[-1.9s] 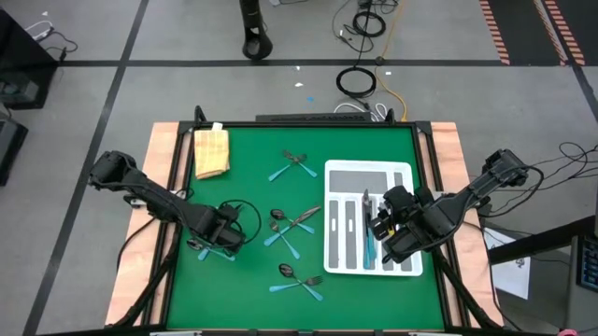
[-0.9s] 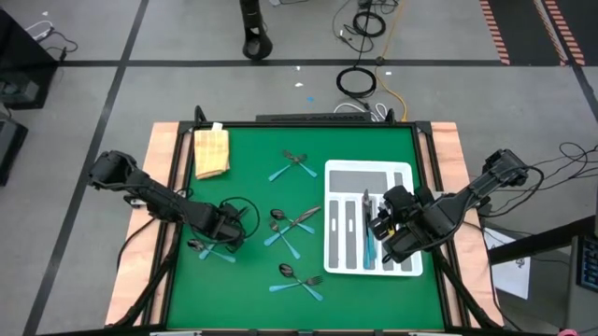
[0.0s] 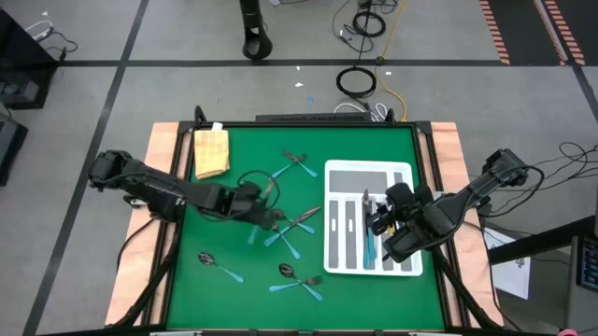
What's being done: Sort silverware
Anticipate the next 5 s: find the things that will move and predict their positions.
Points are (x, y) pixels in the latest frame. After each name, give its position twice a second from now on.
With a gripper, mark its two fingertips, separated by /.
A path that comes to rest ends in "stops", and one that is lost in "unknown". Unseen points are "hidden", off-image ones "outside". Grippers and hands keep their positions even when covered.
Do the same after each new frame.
blue-handled knife: (262, 212) (275, 196) (285, 184) (285, 184) (285, 184) (287, 184) stops
robot's left gripper: (264, 210)/(266, 211) (288, 184)/(289, 184) (285, 184)/(287, 185) (286, 184)/(287, 185) (286, 184)/(287, 185) (286, 185)/(288, 186) (291, 184)/(292, 184) stops
robot's right gripper: (377, 202)/(389, 196) (390, 186)/(398, 183) (371, 175)/(372, 175) (363, 175)/(363, 175) (363, 187)/(363, 187) (366, 187)/(366, 187) (379, 180)/(379, 180) (369, 187)/(369, 187) (369, 194)/(369, 194) (376, 183)/(376, 183) (372, 198)/(372, 198)

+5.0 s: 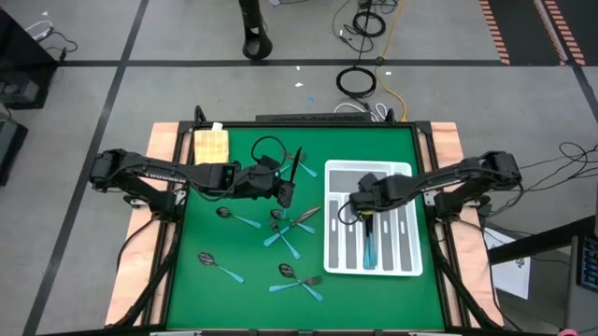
blue-handled knife: (292, 183) (292, 183) (310, 186) (351, 196) (371, 209) (372, 218) (369, 226) (369, 231) stops
robot's left gripper: (293, 184)/(294, 185) (294, 184)/(295, 184) (316, 188)/(317, 188) (359, 204)/(360, 204) (377, 213)/(378, 213) (373, 221)/(375, 221) (372, 229)/(373, 229) (369, 236)/(370, 236) (371, 238)/(376, 238) (395, 236)/(398, 238) (316, 190)/(321, 196)
robot's right gripper: (372, 198)/(372, 198) (371, 204)/(371, 204) (390, 164)/(390, 164) (401, 156)/(401, 156) (404, 155)/(404, 155) (405, 154)/(405, 154) (405, 153)/(405, 153) (405, 153)/(405, 153) (403, 153)/(403, 153) (403, 153)/(404, 152) (407, 152)/(408, 151)

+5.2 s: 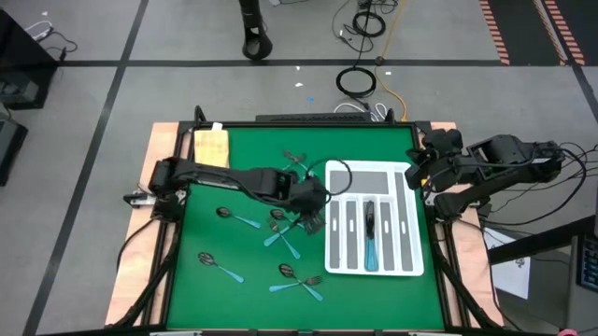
blue-handled knife: (292, 226) (292, 226) (292, 226) (292, 226) (292, 225) (290, 220) (285, 208) (312, 204) (339, 200) (366, 196) (369, 212)
robot's left gripper: (312, 202)/(316, 208) (300, 204)/(303, 212) (303, 205)/(308, 217) (304, 210)/(309, 222) (302, 213)/(305, 219) (304, 213)/(306, 217) (301, 196)/(303, 200) (302, 177)/(305, 180) (341, 166)/(345, 168) (369, 179)/(373, 179) (377, 199)/(380, 200)
robot's right gripper: (405, 153)/(406, 152) (403, 155)/(408, 151) (403, 156)/(409, 150) (403, 155)/(409, 150) (403, 155)/(409, 150) (403, 155)/(409, 150) (403, 155)/(409, 150) (403, 155)/(410, 150) (406, 153)/(412, 148) (411, 148)/(417, 143) (411, 148)/(417, 143)

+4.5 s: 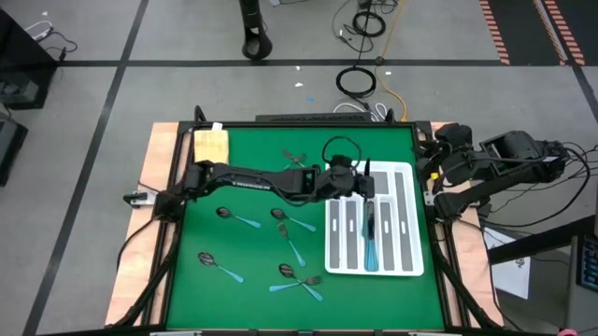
blue-handled knife: (366, 196) (369, 212) (372, 225) (370, 231) (369, 236) stops
blue-handled fork: (288, 167) (288, 167) (288, 167) (288, 167) (288, 167) (288, 167) (288, 167) (288, 167) (287, 168) (301, 169) (341, 191)
robot's left gripper: (369, 179)/(373, 179) (377, 199)/(380, 200) (376, 208)/(379, 209) (373, 215)/(380, 217) (389, 203)/(396, 208) (312, 153)/(319, 162) (290, 148)/(296, 156) (285, 163)/(290, 171) (287, 170)/(287, 171) (298, 168)/(299, 168) (352, 194)/(352, 194)

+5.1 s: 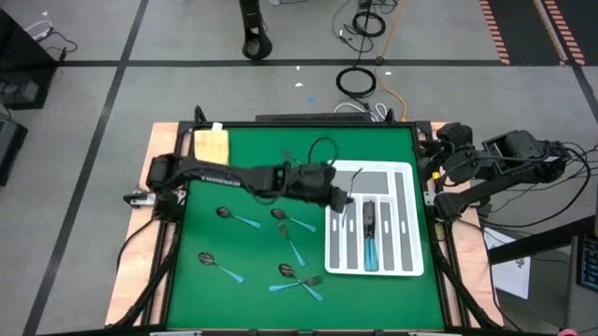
blue-handled fork: (349, 197) (343, 209) (337, 222) (333, 230) stops
robot's left gripper: (352, 201)/(352, 201) (336, 214)/(336, 214) (336, 229)/(336, 229) (333, 230)/(337, 230) (342, 209)/(345, 210) (268, 181)/(271, 186) (231, 206)/(233, 212) (230, 211)/(232, 217) (233, 213)/(234, 214) (275, 202)/(275, 202) (324, 183)/(324, 183)

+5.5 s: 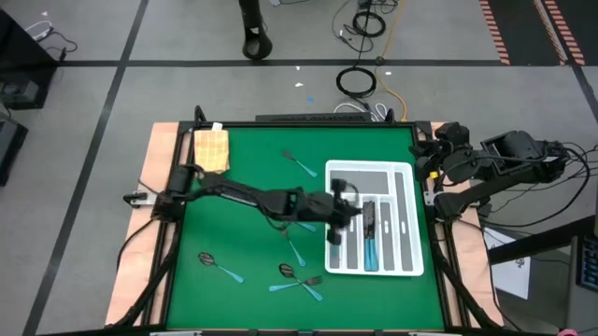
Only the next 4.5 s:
blue-handled spoon: (353, 213) (377, 225) (382, 229) (380, 225) (377, 230) (378, 230) (382, 234) (385, 238) stops
robot's left gripper: (362, 210)/(362, 210) (378, 215)/(378, 215) (382, 238)/(382, 238) (386, 224)/(386, 224) (382, 225)/(382, 225) (384, 227)/(384, 227) (386, 232)/(385, 232) (388, 228)/(384, 229) (370, 162)/(369, 167) (299, 236)/(298, 242)

